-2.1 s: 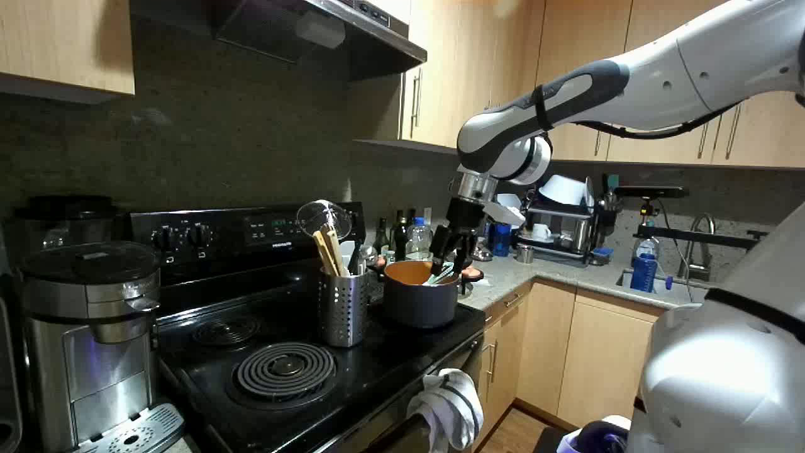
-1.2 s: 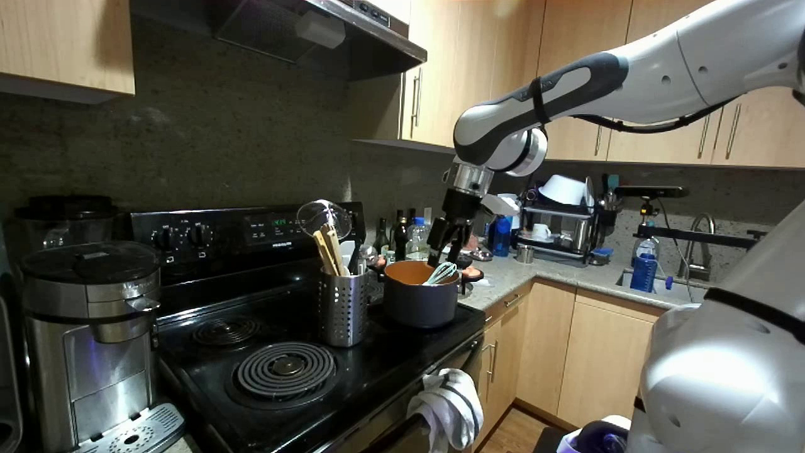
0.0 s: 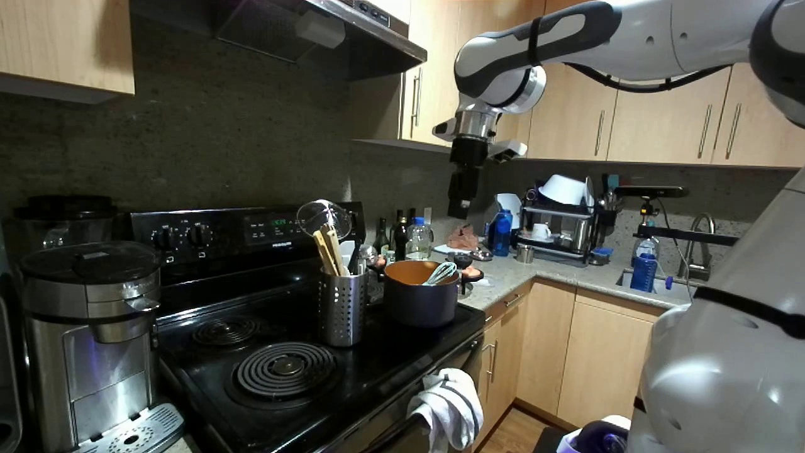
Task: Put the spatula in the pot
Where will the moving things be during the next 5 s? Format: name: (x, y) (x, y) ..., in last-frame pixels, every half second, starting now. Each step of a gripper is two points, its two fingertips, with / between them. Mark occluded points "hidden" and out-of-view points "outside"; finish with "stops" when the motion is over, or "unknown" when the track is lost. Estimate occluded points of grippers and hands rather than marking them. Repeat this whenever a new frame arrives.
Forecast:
gripper: (451, 216)/(460, 219) (442, 214)/(453, 219) (417, 216)/(425, 224) (387, 214)/(396, 225) (390, 216)/(398, 227) (377, 224)/(384, 234) (360, 230)/(367, 241) (354, 234)/(361, 245) (350, 238)/(357, 249) (346, 243)/(354, 254) (346, 250)/(351, 258)

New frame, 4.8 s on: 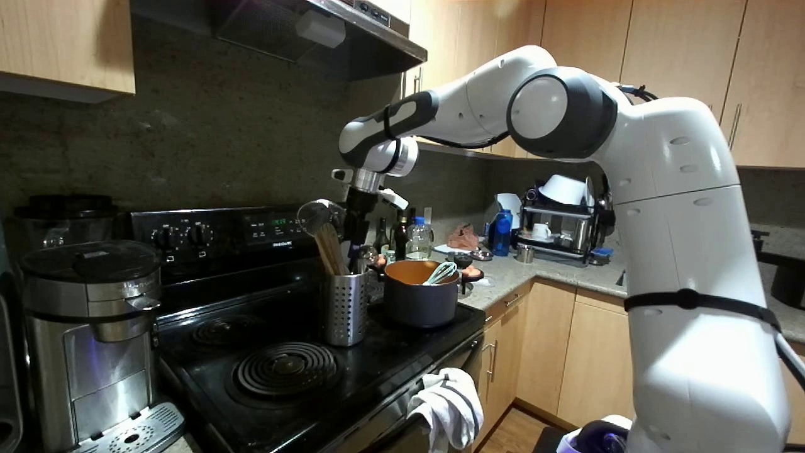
white spatula with black handle: (343, 283) (343, 283) (343, 269) (342, 255) (344, 236) (349, 213) (361, 181) (396, 174) (416, 202) (436, 229) (437, 241)
gripper: (345, 247)/(352, 257) (349, 253)/(351, 257) (350, 252)/(350, 252) (345, 230)/(346, 230) (347, 205)/(347, 206) (356, 182)/(356, 183) (367, 151)/(368, 151) (403, 143)/(403, 143) (425, 171)/(425, 172) (442, 204)/(442, 204) (435, 212)/(435, 212)

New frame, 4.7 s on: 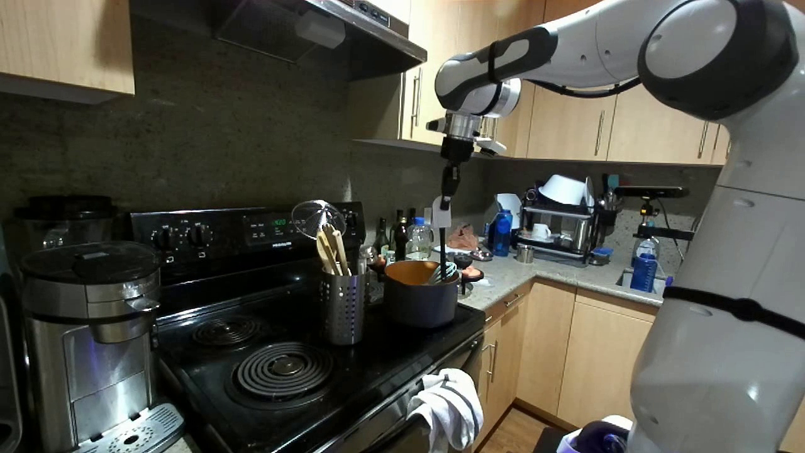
white spatula with black handle: (443, 238) (434, 243) (426, 248) (417, 253) (406, 257) (401, 258) (401, 258) (409, 259) (416, 267) (419, 275) (416, 279)
gripper: (443, 208)/(444, 209) (431, 214)/(431, 214) (437, 224)/(437, 224) (431, 230)/(431, 230) (419, 240)/(418, 240) (414, 238)/(413, 238) (412, 240)/(412, 240) (420, 240)/(420, 240) (426, 248)/(426, 248) (431, 253)/(431, 253) (434, 252)/(431, 252)

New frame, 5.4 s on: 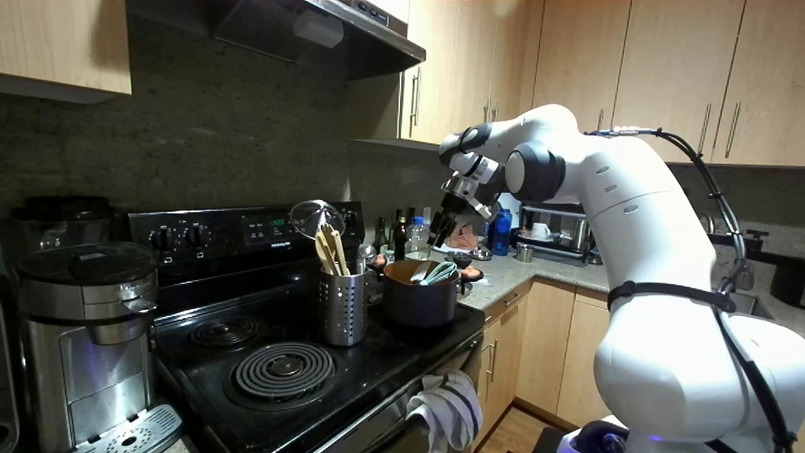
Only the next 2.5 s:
gripper: (438, 247)/(431, 245) (443, 220)/(434, 218) (442, 202)/(434, 201) (448, 200)/(441, 202) (452, 210)/(448, 217) (454, 213)/(450, 221)

